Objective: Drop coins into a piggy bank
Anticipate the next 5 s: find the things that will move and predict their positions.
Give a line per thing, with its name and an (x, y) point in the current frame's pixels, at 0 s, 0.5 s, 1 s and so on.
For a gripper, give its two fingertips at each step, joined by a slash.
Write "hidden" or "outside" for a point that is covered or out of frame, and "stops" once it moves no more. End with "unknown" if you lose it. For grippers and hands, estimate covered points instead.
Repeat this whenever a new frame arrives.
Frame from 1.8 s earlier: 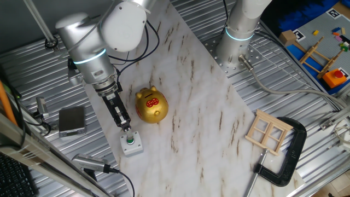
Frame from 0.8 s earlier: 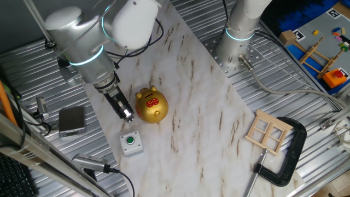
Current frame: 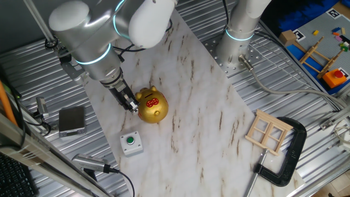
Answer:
small silver coin: (137, 114) (138, 113) (138, 113) (140, 106) (145, 96) (148, 92) stops
gripper: (136, 113)/(135, 113) (136, 112)/(136, 112) (136, 112)/(136, 112) (137, 106)/(137, 106) (143, 94)/(143, 94) (147, 91)/(147, 91) stops

